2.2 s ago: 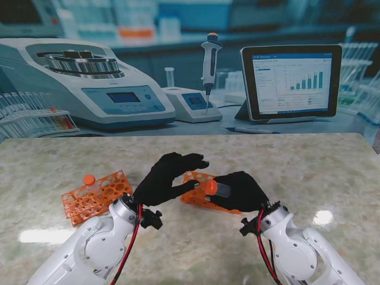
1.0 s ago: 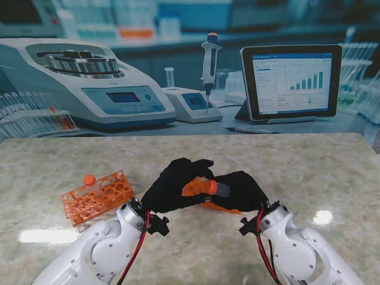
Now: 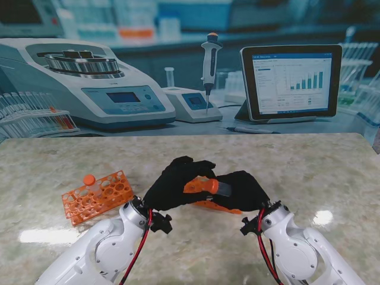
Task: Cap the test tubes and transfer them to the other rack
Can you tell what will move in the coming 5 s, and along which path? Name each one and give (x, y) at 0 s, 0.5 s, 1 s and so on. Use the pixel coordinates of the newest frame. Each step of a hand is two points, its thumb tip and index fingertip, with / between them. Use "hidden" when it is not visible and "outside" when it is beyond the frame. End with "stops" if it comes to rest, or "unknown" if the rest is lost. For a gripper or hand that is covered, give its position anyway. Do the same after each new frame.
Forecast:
left black-gloved robot hand: (210, 197)/(214, 177) (209, 196)/(217, 177) (203, 192)/(220, 186) (199, 188)/(221, 188) (201, 186)/(220, 179) (205, 189)/(215, 172) (208, 196)/(212, 175) (211, 197)/(213, 177) (212, 197)/(215, 177) (211, 197)/(217, 178) (210, 196)/(220, 179)

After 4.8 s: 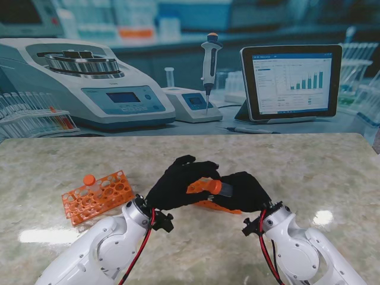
left black-gloved robot hand: (211, 197)/(219, 178) (209, 195)/(221, 180) (206, 193)/(223, 185) (201, 188)/(222, 192) (201, 185)/(217, 181) (205, 192)/(212, 176) (209, 196)/(214, 176) (210, 196)/(215, 176) (210, 198)/(214, 177) stops

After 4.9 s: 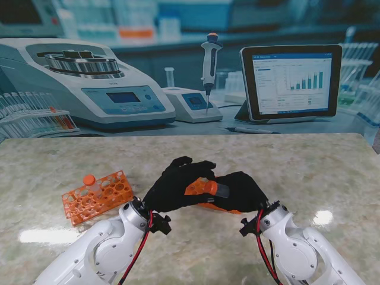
left black-gloved robot hand: (211, 199)/(213, 178) (212, 199)/(214, 179) (211, 200)/(215, 179) (209, 200)/(217, 180) (206, 200)/(218, 182) (202, 195)/(219, 188) (198, 191)/(217, 189) (207, 198)/(220, 185) (213, 202)/(225, 187) (215, 202)/(226, 189) (216, 202)/(226, 194)

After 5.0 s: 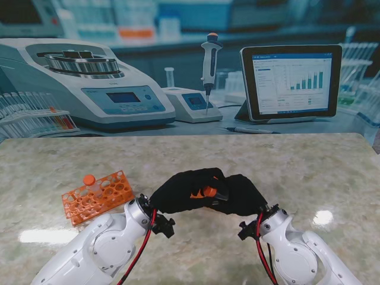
clear test tube with orange cap: (220, 195) (218, 195) (216, 194) (214, 192) (212, 190) (212, 190) (212, 190) (212, 193) (211, 196) stops
left black-gloved robot hand: (216, 202)/(226, 194) (215, 201)/(221, 195) (215, 199)/(217, 193) (213, 196)/(215, 191) (211, 194)/(213, 189) (211, 194)/(214, 188) (210, 195)/(215, 192) (209, 198)/(217, 194) (208, 201)/(218, 197) (209, 203)/(214, 199) (210, 202)/(214, 196)
right black-gloved robot hand: (206, 204)/(213, 185) (204, 205)/(211, 185) (201, 205)/(209, 185) (200, 205)/(208, 184) (198, 204)/(208, 184) (199, 201)/(208, 184) (199, 200)/(208, 184) (199, 202)/(208, 185) (198, 205)/(208, 188) (197, 209)/(207, 190) (196, 211)/(206, 191)

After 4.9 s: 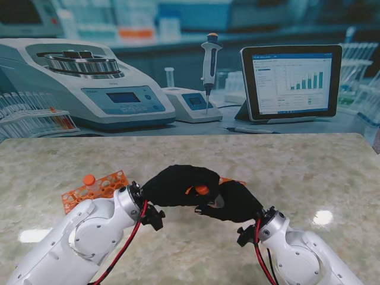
clear test tube with orange cap: (211, 197) (208, 197) (204, 197) (193, 197) (183, 197) (172, 196) (161, 195) (150, 193) (142, 189) (135, 186) (128, 185)
left black-gloved robot hand: (211, 202)/(214, 197) (208, 201)/(211, 195) (203, 200)/(206, 193) (194, 199)/(197, 192) (185, 199)/(187, 191) (175, 198)/(178, 190) (164, 196)/(167, 189) (155, 195)/(157, 188) (147, 191)/(149, 184) (139, 188)/(141, 182) (133, 187)/(134, 181)
right black-gloved robot hand: (197, 211)/(207, 191) (194, 213)/(203, 191) (193, 216)/(199, 192) (198, 217)/(198, 193) (203, 219)/(196, 194) (202, 218)/(192, 194) (195, 213)/(184, 193) (189, 208)/(177, 191) (185, 202)/(175, 187) (185, 197)/(176, 183) (197, 196)/(188, 182)

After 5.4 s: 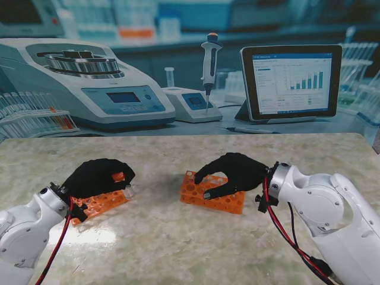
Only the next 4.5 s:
clear test tube with orange cap: (123, 185) (117, 186) (112, 188) (109, 189) (110, 189) (110, 190) (110, 188) (113, 185) (114, 180) (116, 177)
left black-gloved robot hand: (128, 186)/(129, 180) (121, 188)/(123, 181) (116, 189)/(118, 183) (114, 190)/(116, 183) (114, 190)/(117, 183) (115, 189)/(118, 183) (115, 188)/(117, 181) (118, 184)/(120, 177) (119, 179)/(121, 173) (122, 176)/(123, 169)

